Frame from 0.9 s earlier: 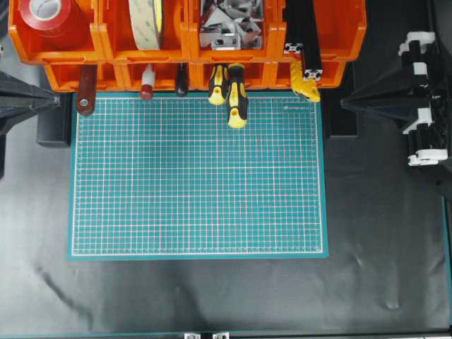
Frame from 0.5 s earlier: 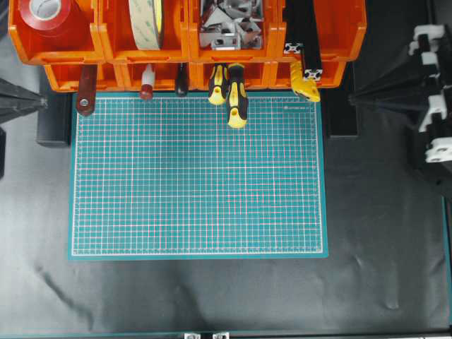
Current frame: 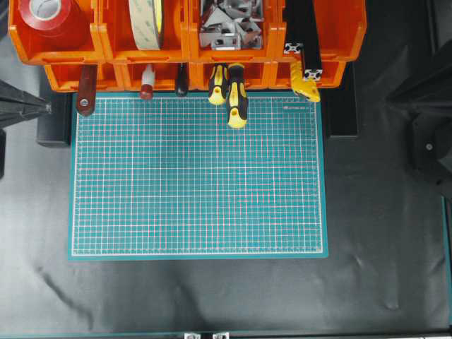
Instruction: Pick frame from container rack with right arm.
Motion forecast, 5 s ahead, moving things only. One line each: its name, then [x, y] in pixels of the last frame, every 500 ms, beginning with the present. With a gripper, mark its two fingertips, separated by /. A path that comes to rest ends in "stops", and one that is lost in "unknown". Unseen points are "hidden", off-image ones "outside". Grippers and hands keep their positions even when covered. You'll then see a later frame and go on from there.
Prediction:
black aluminum extrusion frame: [308, 35] [308, 35] [308, 35] [308, 35] [308, 35] [308, 35] [308, 35] [317, 38] [303, 99] [234, 223] [210, 205]
robot's left gripper: [34, 93]/[33, 99] [36, 96]/[35, 102] [34, 95]/[33, 101] [35, 95]/[34, 101] [34, 94]/[33, 100] [34, 94]/[33, 100] [33, 93]/[32, 100] [30, 91]/[29, 98] [30, 88]/[29, 94] [24, 84]/[24, 90] [19, 76]/[19, 83]
robot's right gripper: [389, 107]/[388, 97] [354, 122]/[354, 112] [335, 96]/[337, 89] [331, 110]/[343, 69] [315, 97]/[325, 58] [305, 77]/[313, 38] [305, 69]/[308, 52] [312, 74]/[316, 60] [305, 159]/[310, 151] [254, 268]/[249, 263] [222, 223]/[212, 216]

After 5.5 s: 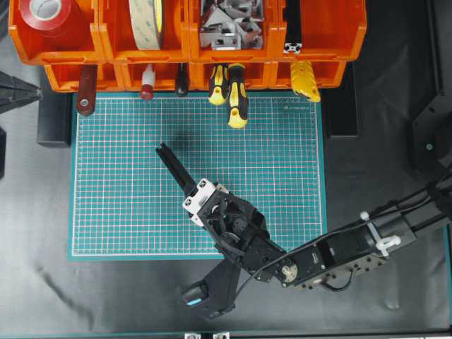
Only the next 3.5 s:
black aluminum extrusion frame: [188, 182] [189, 184] [190, 185] [191, 186] [191, 186] [193, 187] stops
robot's right gripper: [196, 199]/[184, 191] [198, 202]/[187, 193] [200, 203]/[188, 194] [200, 204]/[188, 194] [200, 204]/[189, 194] [216, 219]/[195, 195] [220, 234]/[209, 191] [238, 224]/[242, 170]

